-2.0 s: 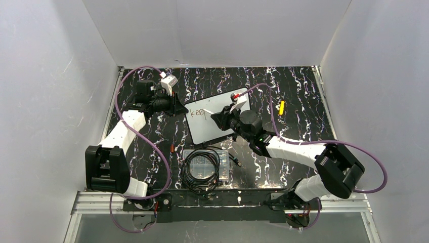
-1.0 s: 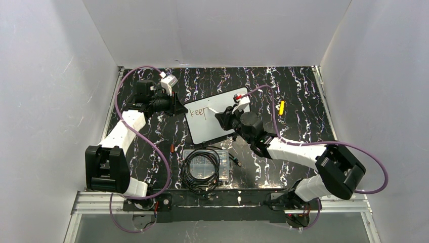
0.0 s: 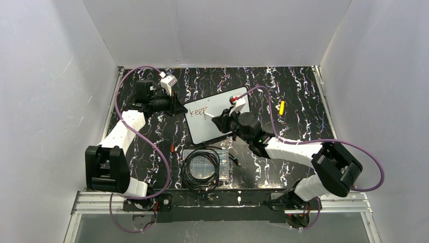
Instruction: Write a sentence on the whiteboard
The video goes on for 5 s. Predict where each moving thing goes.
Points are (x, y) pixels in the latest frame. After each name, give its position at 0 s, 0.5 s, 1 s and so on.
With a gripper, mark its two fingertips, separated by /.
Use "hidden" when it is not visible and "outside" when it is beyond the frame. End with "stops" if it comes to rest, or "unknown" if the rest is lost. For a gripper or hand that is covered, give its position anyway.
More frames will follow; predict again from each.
white marker pen: (211, 116) (216, 115) (225, 112) (224, 112) (222, 111) (222, 115) (222, 114) (223, 112) (224, 114) (223, 119) (221, 114)
robot's right gripper: (213, 118)/(215, 117) (215, 119)/(217, 118) (227, 114)/(228, 113) (226, 114)/(228, 113) (224, 113)/(226, 112) (223, 116)/(225, 115) (225, 115)/(227, 115) (225, 112)/(227, 112) (226, 116)/(228, 115) (225, 121)/(227, 120) (222, 117)/(224, 116)

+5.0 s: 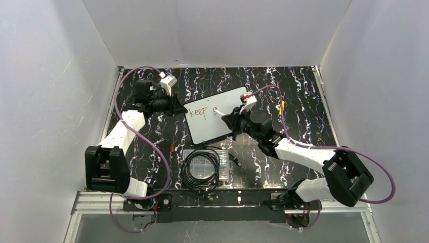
white marker pen: (221, 114) (224, 111) (225, 111) (226, 112) (226, 112) (225, 111) (227, 109) stops
robot's right gripper: (223, 116)/(225, 116) (227, 112)/(229, 112) (226, 114)/(228, 113) (226, 115)/(228, 115) (229, 114)/(231, 114) (227, 114)/(229, 113) (229, 110)/(231, 110) stops

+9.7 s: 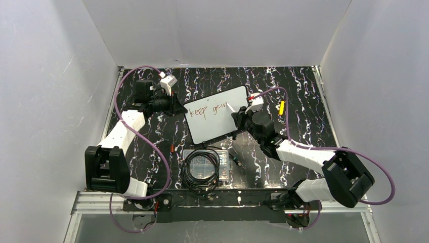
white marker pen: (232, 109) (232, 110) (234, 110) (235, 111) (235, 111) (235, 110) (234, 111) (234, 113) (235, 112) (236, 113) (236, 117)
robot's right gripper: (233, 113)/(235, 113) (233, 114)/(235, 113) (234, 115)/(236, 115) (235, 114)/(238, 114) (235, 115)/(237, 114) (236, 114)/(238, 114) (234, 114)/(236, 113) (234, 117)/(236, 117) (236, 115)/(238, 114) (235, 114)/(238, 113) (236, 122)/(238, 122)

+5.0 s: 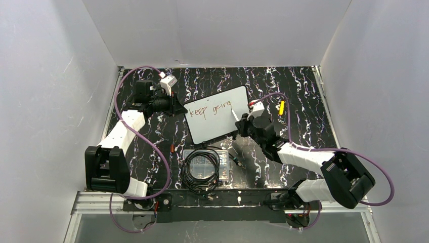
white marker pen: (236, 117) (234, 119) (236, 111) (238, 113) (226, 127) (215, 134) (210, 132) stops
robot's right gripper: (236, 122)/(238, 122) (234, 125)/(236, 125) (236, 116)/(238, 116) (238, 119)/(240, 118) (230, 132)/(232, 131) (213, 137)/(215, 136) (212, 137)/(214, 136) (209, 138)/(211, 137) (212, 139)/(214, 138) (213, 142)/(215, 140) (210, 142)/(212, 141)

